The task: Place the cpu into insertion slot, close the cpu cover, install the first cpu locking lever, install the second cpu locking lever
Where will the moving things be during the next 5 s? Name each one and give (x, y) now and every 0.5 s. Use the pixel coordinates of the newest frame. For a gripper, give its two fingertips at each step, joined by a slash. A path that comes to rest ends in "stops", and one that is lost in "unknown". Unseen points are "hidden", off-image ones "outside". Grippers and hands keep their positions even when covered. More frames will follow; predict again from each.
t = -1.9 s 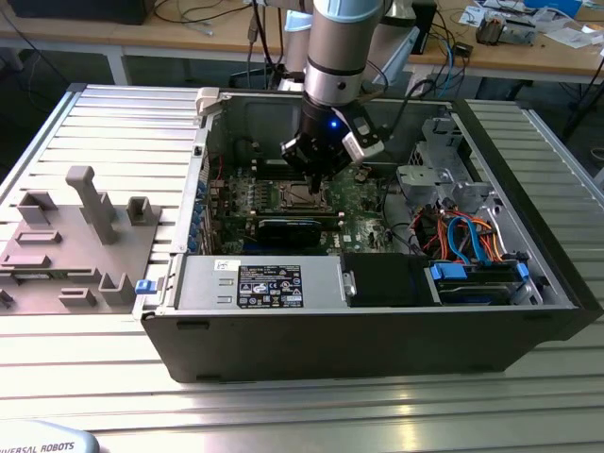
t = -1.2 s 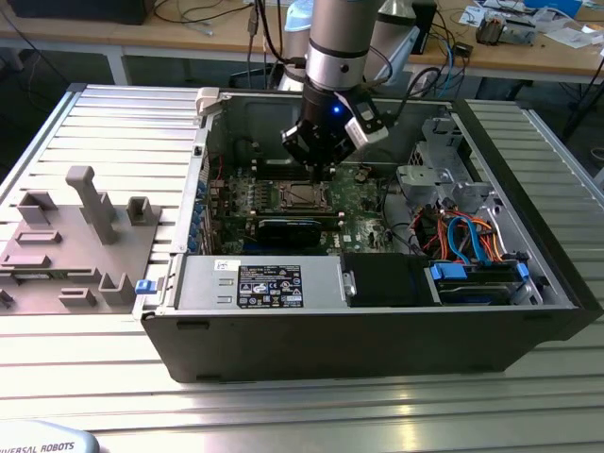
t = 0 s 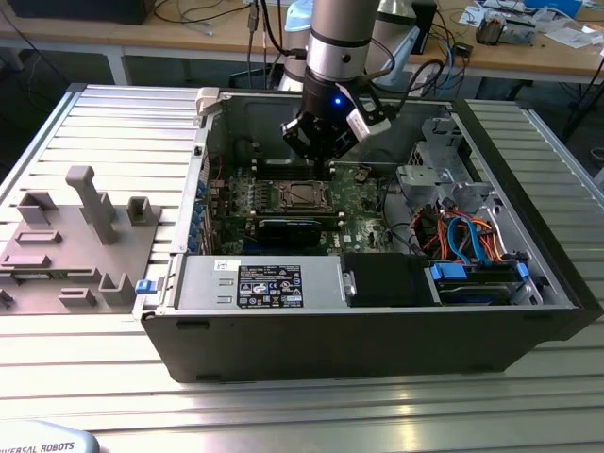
gripper: (316, 174)/(316, 174) (316, 173)/(316, 173) (316, 175)/(316, 175) (318, 183)/(317, 183) (318, 186)/(318, 186) (318, 186)/(317, 186) (316, 192)/(315, 192) (310, 196)/(309, 196) (304, 199)/(304, 199) (300, 201)/(300, 201) (298, 203)/(297, 203)

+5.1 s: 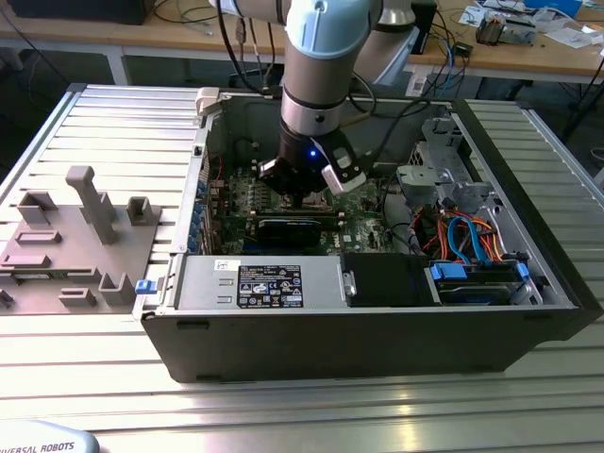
gripper: (297, 203)/(297, 203) (291, 205)/(291, 205) (284, 206)/(284, 206) (279, 207)/(279, 207) (275, 208)/(275, 208) stops

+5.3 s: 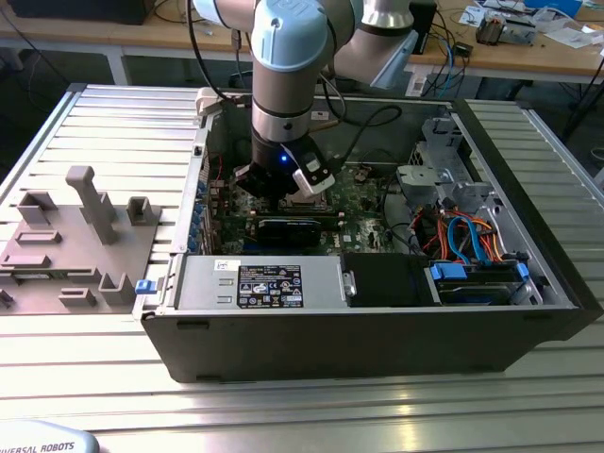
gripper: (274, 205)/(273, 205) (274, 206)/(273, 206) (274, 206)/(274, 206) (274, 204)/(274, 204) (277, 203)/(277, 203) (285, 201)/(285, 201) (291, 197)/(290, 197) (296, 193)/(296, 193) (298, 187)/(297, 187) (298, 180)/(298, 180) (298, 171)/(298, 171)

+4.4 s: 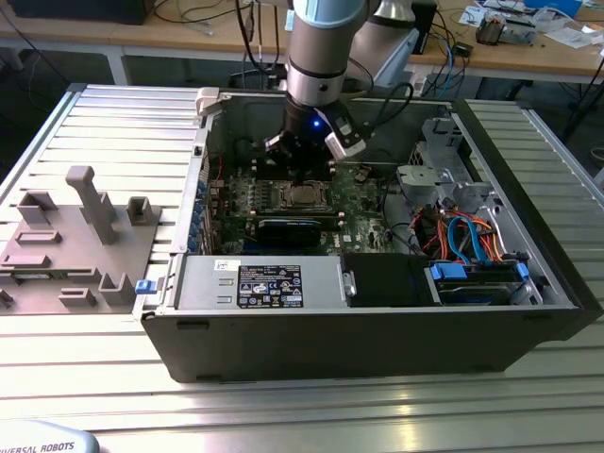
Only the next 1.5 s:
gripper: (298, 181)/(298, 181) (298, 173)/(298, 173) (299, 168)/(298, 168) (299, 168)/(299, 168)

